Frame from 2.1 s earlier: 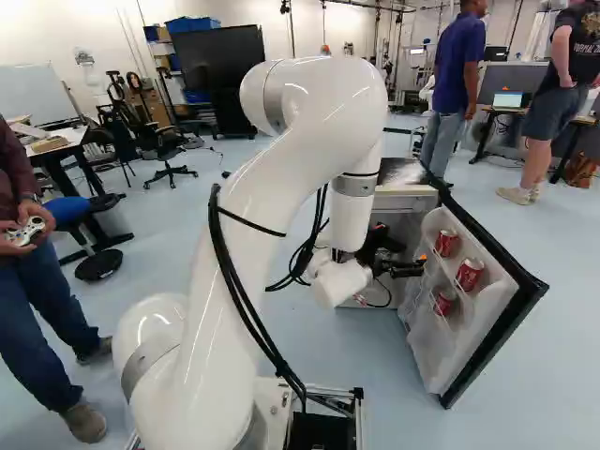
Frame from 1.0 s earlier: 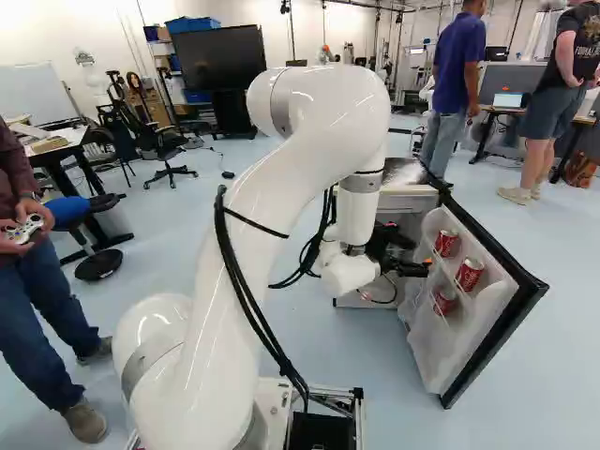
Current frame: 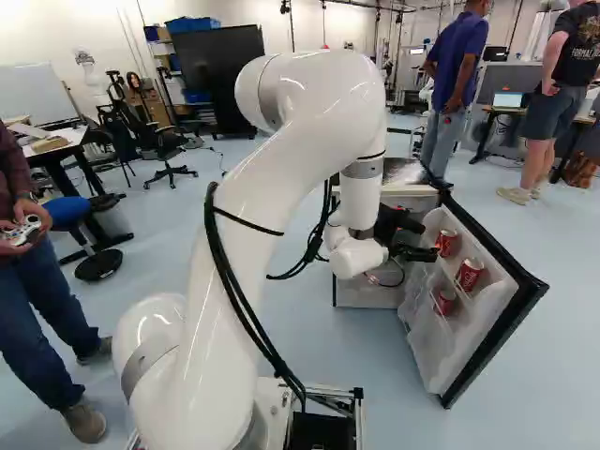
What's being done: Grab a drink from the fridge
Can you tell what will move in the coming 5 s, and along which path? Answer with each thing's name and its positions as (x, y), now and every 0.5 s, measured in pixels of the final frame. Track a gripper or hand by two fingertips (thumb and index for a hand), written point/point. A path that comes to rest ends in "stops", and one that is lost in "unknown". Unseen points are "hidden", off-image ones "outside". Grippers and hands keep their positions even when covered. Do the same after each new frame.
red soda can: (446, 243) (446, 243) (446, 243) (447, 243) (447, 243) (449, 242) (447, 240) (447, 236) (445, 237) (444, 236) (440, 232)
robot's right gripper: (406, 227)/(441, 247) (410, 228)/(444, 248) (419, 231)/(452, 253) (428, 233)/(461, 256) (433, 232)/(466, 255) (441, 235)/(461, 249) (446, 237)/(458, 245) (448, 231)/(460, 239) (445, 234)/(458, 242) stops

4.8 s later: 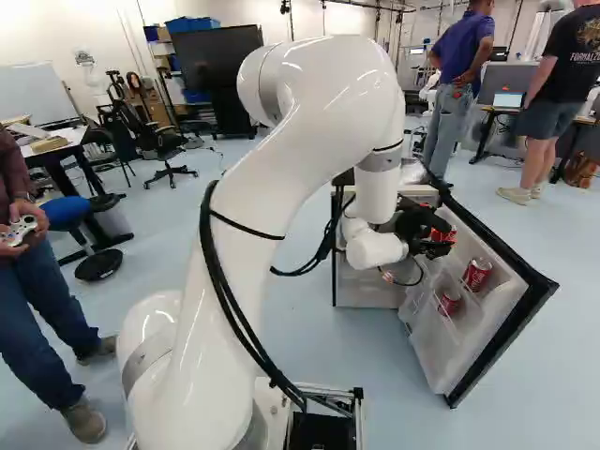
red soda can: (442, 233) (437, 230) (424, 222) (407, 207) (390, 191) (378, 176) (369, 169) (360, 165) (354, 165) (349, 166) (345, 167)
robot's right gripper: (442, 234)/(455, 243) (437, 229)/(451, 238) (424, 221)/(438, 230) (407, 206)/(421, 214) (390, 190)/(404, 196) (378, 173)/(392, 178) (370, 166)/(383, 171) (361, 161)/(374, 164) (354, 157)/(366, 160) (347, 158)/(359, 159) (343, 165)/(354, 167)

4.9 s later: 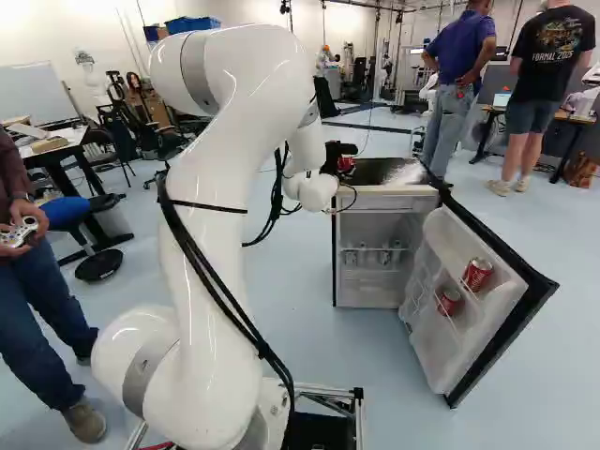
human hand on the left: (11, 229)/(29, 247) (9, 234)/(29, 247) (6, 240)/(29, 247) (7, 237)/(28, 248) (9, 232)/(27, 248) (8, 234)/(25, 249) (5, 239)/(24, 251) outside outside outside outside
human hand on the right: (19, 224)/(37, 235) (18, 224)/(36, 235) (18, 225)/(36, 235) (14, 225)/(35, 236) (10, 225)/(35, 236) (7, 226)/(33, 237) (5, 228)/(31, 240) outside outside outside outside
robot's right gripper: (343, 165)/(355, 166) (343, 166)/(354, 167) (343, 168)/(354, 169) (334, 168)/(362, 171) (332, 164)/(366, 168) (344, 157)/(379, 162) (359, 148)/(396, 153) (374, 141)/(413, 146) (390, 144)/(431, 150) (405, 156)/(447, 166) (419, 171)/(461, 185)

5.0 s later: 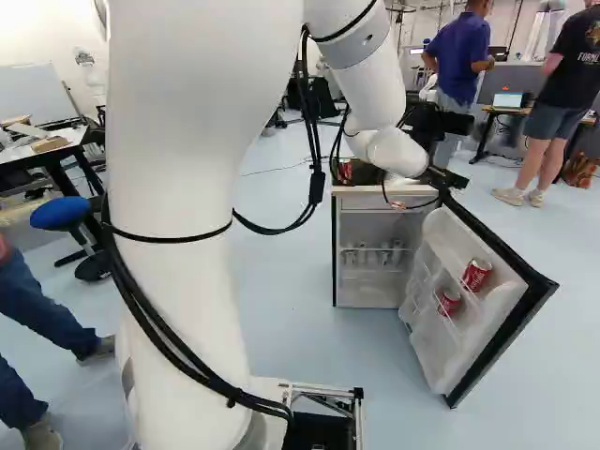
robot's right gripper: (419, 171)/(461, 185) (433, 179)/(476, 199) (451, 181)/(493, 207) (466, 182)/(505, 215) (478, 191)/(515, 229) (500, 197)/(538, 237) (514, 209)/(551, 250) (515, 221)/(551, 261) (510, 231)/(543, 271) (504, 237)/(536, 277) (495, 240)/(525, 280)

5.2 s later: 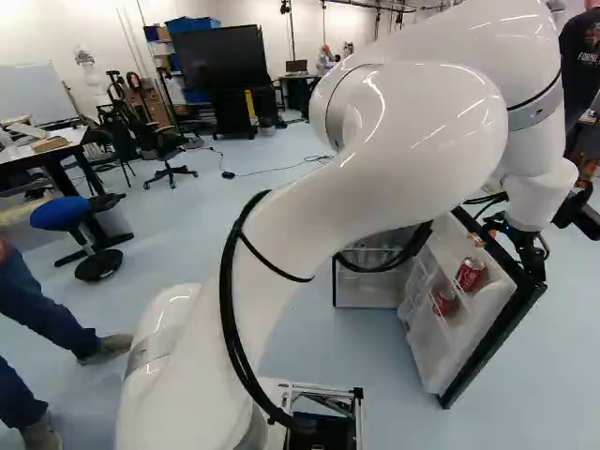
black mini fridge door: (466, 297) (453, 299) (437, 297) (429, 295) (428, 294) (427, 293) (427, 293) (427, 293) (427, 293) (422, 292) (414, 290)
robot's right gripper: (491, 241)/(521, 281) (480, 244)/(509, 285) (467, 248)/(494, 288) (461, 250)/(487, 290) (463, 244)/(490, 285) (465, 244)/(493, 285) (484, 247)/(513, 290) (488, 258)/(517, 305) (475, 264)/(503, 313) (466, 266)/(498, 315) (456, 262)/(489, 308)

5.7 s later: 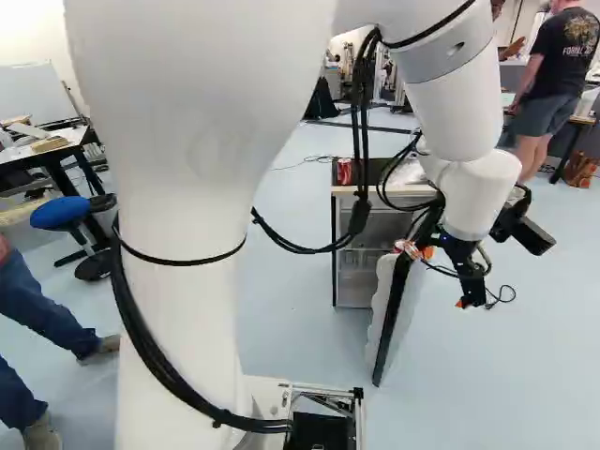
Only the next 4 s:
black mini fridge door: (402, 287) (398, 282) (395, 277) (392, 273) (390, 268) (388, 264) (386, 260) (386, 255) (385, 251)
robot's right gripper: (429, 261)/(459, 305) (408, 257)/(438, 299) (391, 252)/(420, 291) (381, 244)/(411, 279) (370, 236)/(401, 267) (352, 230)/(383, 257) (339, 223)/(370, 246) (334, 213)/(365, 232) (333, 207)/(363, 224)

